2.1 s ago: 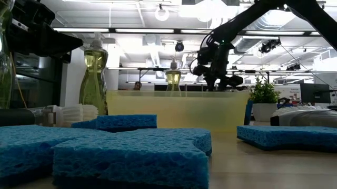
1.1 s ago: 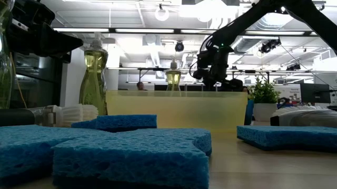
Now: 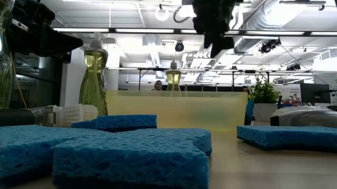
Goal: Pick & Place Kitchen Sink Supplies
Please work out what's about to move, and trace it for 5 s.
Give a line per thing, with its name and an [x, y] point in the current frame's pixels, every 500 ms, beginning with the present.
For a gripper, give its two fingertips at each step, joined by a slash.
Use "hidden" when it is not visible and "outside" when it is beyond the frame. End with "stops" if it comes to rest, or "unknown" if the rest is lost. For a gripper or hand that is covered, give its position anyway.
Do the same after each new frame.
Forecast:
dish brush with dark handle: [322, 118] [322, 118] [322, 118] [322, 118] [321, 118] [322, 117] [308, 100] [276, 69] [244, 53] [215, 64] [203, 78]
robot's right gripper: [206, 49]/[212, 57] [247, 45]/[250, 52] [325, 53]/[328, 62] outside outside outside outside [258, 57]/[262, 64] [223, 44]/[226, 50] [208, 61]/[212, 65] [198, 76]/[202, 79]

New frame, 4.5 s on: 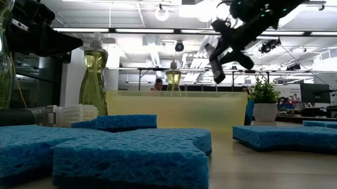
dish brush with dark handle: [215, 64] [203, 78] [202, 90] [205, 96] [205, 100] hidden hidden hidden hidden hidden hidden
robot's right gripper: [208, 61]/[212, 65] [198, 76]/[202, 79] [199, 91]/[203, 94] [202, 95]/[208, 97] [202, 95]/[210, 98] [201, 86]/[210, 90] [237, 72]/[248, 73] [279, 69]/[295, 70] [309, 89]/[336, 89] [326, 109]/outside [335, 127]/outside

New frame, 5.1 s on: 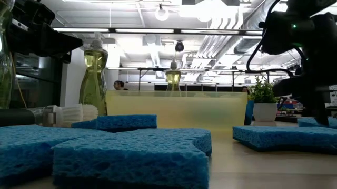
blue sponge: [322, 124] [314, 123] [311, 122] [308, 119] [304, 112] [270, 85] [240, 75] [224, 82] [216, 84] [215, 85] [217, 90]
robot's right gripper: [329, 132]/outside [315, 138]/outside [322, 139]/outside [327, 137]/[335, 138] [328, 131]/[329, 131] [282, 92]/[284, 93] [229, 69]/[231, 70] [221, 86]/[224, 87] [220, 90]/[224, 92] stops

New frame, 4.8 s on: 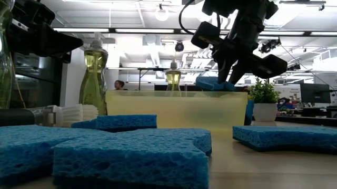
blue sponge: [215, 85] [218, 99] [221, 114] [223, 123] stops
robot's right gripper: [220, 90]/[225, 92] [219, 90]/[225, 93] [216, 88]/[229, 94] [242, 58]/[253, 70] [296, 51]/[280, 70] outside/[298, 82] outside/[297, 118] outside/[289, 124] outside/[287, 143] outside/[285, 149] [334, 167]/[283, 149]

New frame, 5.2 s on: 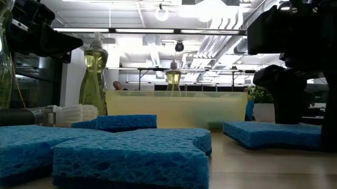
blue sponge: [281, 136] [273, 111] [206, 67] [199, 69] [212, 75] [213, 86] [214, 89] [214, 90] [212, 89] [205, 94] [207, 119]
robot's right gripper: [330, 165]/[285, 149] [303, 127]/[268, 123] [216, 68]/[219, 84] [186, 65]/[211, 84] [204, 75]/[228, 84] [199, 87]/[222, 94] [197, 91]/[221, 98] [195, 90]/[224, 99] [193, 89]/[221, 98] [187, 87]/[214, 97] [183, 75]/[214, 90]

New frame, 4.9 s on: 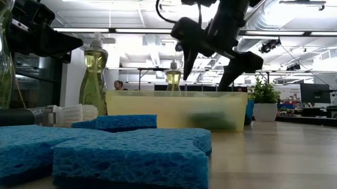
blue sponge: [115, 124] [115, 124] [115, 124] [115, 124] [115, 124] [115, 124] [115, 124] [113, 125] [106, 124] [97, 122] [88, 121]
blue sponge: [39, 151] [39, 151] [39, 151] [39, 151] [39, 151] [39, 151] [39, 151] [39, 151] [38, 151] [35, 151] [33, 151]
robot's right gripper: [185, 82]/[217, 96] [174, 35]/[196, 62] [174, 5]/[193, 46] [150, 52]/[200, 92] [126, 84]/[182, 121] [119, 93]/[174, 129] [109, 85]/[163, 126] [91, 97]/[147, 142] [102, 106]/[139, 134] [111, 113]/[131, 128] [115, 113]/[121, 117]

